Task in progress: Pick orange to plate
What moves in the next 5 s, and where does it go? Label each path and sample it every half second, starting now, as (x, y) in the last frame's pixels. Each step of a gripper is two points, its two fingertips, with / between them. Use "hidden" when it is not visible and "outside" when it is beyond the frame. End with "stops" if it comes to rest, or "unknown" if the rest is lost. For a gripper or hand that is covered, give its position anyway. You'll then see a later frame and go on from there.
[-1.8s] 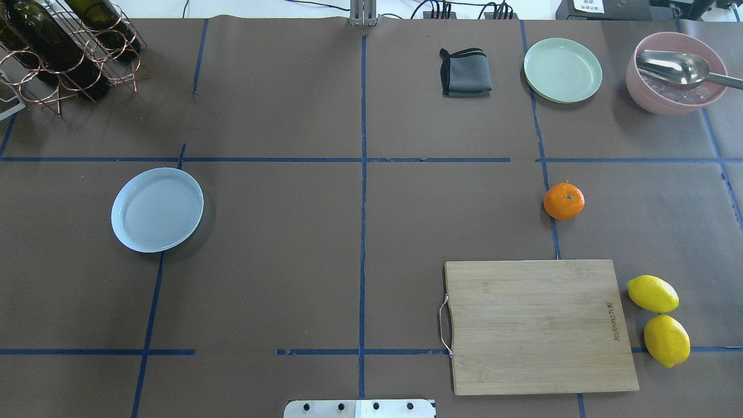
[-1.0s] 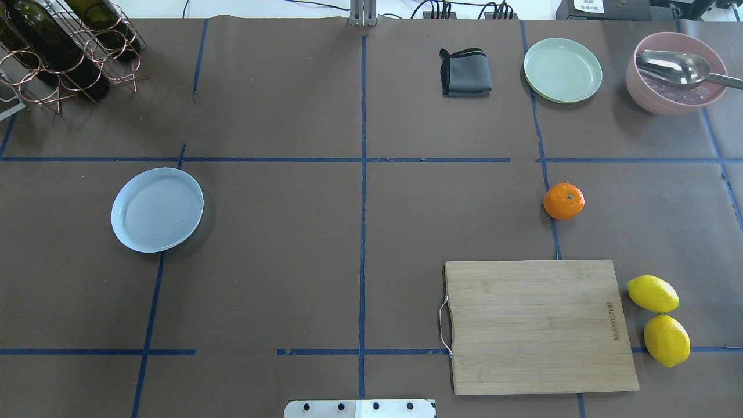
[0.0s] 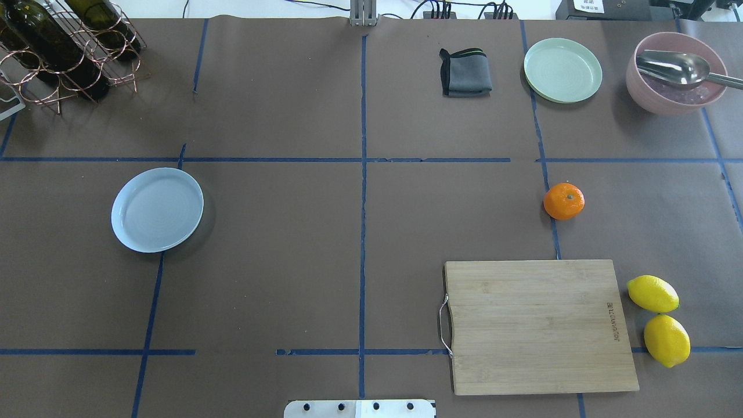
light blue plate: (158, 210) (158, 210) (158, 210) (158, 210) (163, 210) (189, 195) (267, 163) (338, 177) (363, 194) (367, 200) (367, 200)
robot's left gripper: outside (0, 138)/(41, 152) (74, 186)/(108, 187) (114, 199)/(136, 197) (129, 203)/(138, 202) (145, 196)/(146, 196) (220, 161)/(221, 161) (307, 179)/(308, 179) (327, 199)/(328, 199) (305, 193)/(332, 190) (193, 140)/(237, 148)

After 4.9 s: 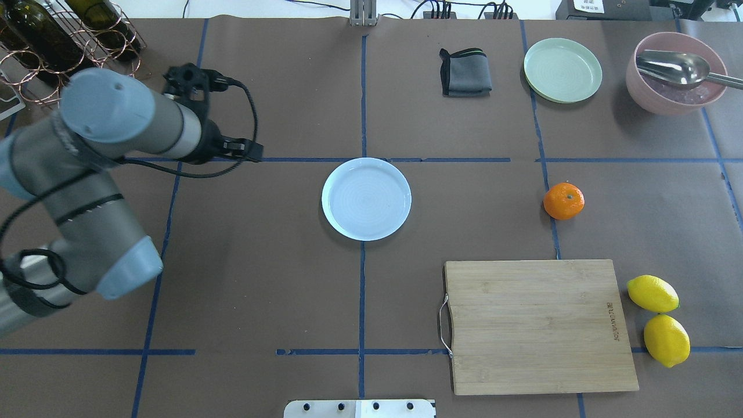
orange: (564, 201) (564, 201) (564, 201) (564, 201) (564, 201) (564, 201) (564, 201) (561, 201) (481, 185) (426, 186) (375, 190)
robot's left gripper: (219, 152)/(262, 158) (21, 104)/(70, 114) outside outside outside outside stops
robot's right gripper: outside (718, 139)/outside (659, 138)/(697, 121) (605, 152)/(645, 136) (563, 180)/(601, 165) (549, 195)/(586, 182) (547, 207)/(584, 192) (543, 209)/(573, 196) (474, 191)/(505, 182) (378, 183)/(411, 178) (356, 193)/(387, 189)

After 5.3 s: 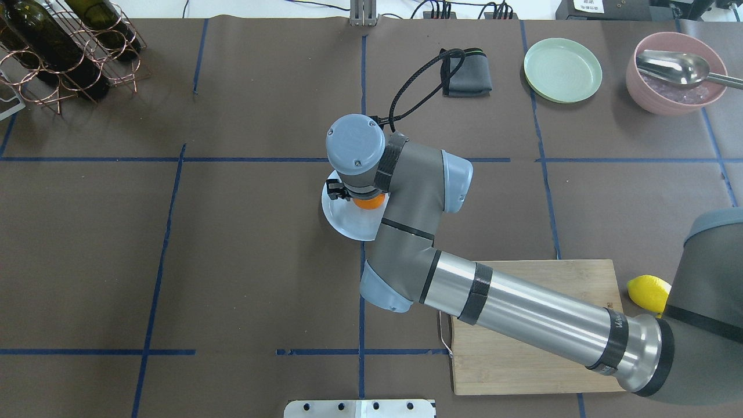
robot's right gripper: (354, 197)/(388, 192) (347, 188)/(389, 183) (390, 140)/(435, 133) (543, 92)/(586, 75) (666, 91)/(705, 68) outside outside outside outside outside outside

